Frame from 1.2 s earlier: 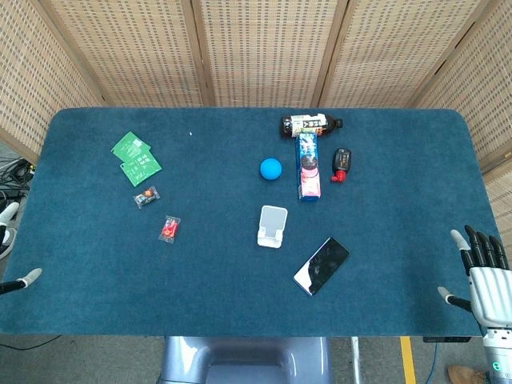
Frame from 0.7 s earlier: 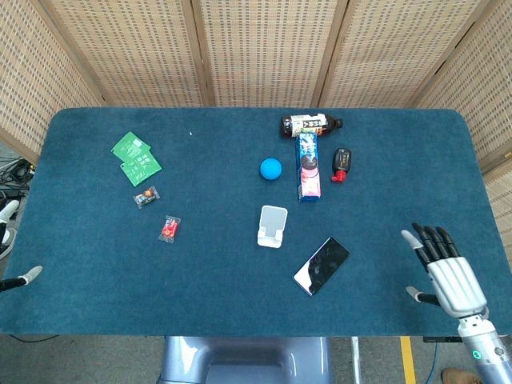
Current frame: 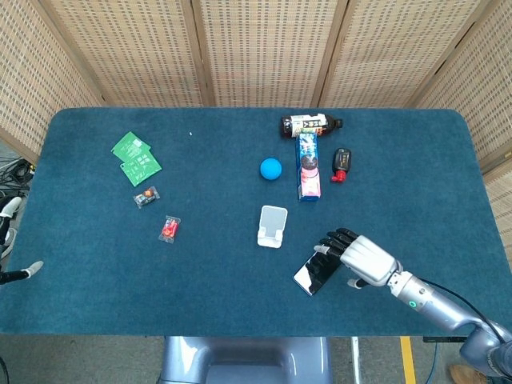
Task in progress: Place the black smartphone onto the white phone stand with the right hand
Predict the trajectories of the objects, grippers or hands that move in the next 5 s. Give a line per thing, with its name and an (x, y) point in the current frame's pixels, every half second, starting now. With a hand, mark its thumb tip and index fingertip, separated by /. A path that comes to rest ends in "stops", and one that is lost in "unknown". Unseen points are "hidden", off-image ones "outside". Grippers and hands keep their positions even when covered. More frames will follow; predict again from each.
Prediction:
black smartphone: (322, 266) (322, 266) (323, 267) (325, 260) (322, 230) (305, 205) (279, 208) (277, 210) stops
right hand: (349, 282)/(315, 248) (334, 286)/(298, 259) (331, 286)/(298, 264) (331, 277)/(299, 260) (330, 244)/(297, 237) (316, 218)/(282, 217) (293, 219)/(256, 225) (291, 221)/(254, 226) (290, 225)/(253, 229) (292, 221)/(238, 227) (308, 210)/(284, 194)

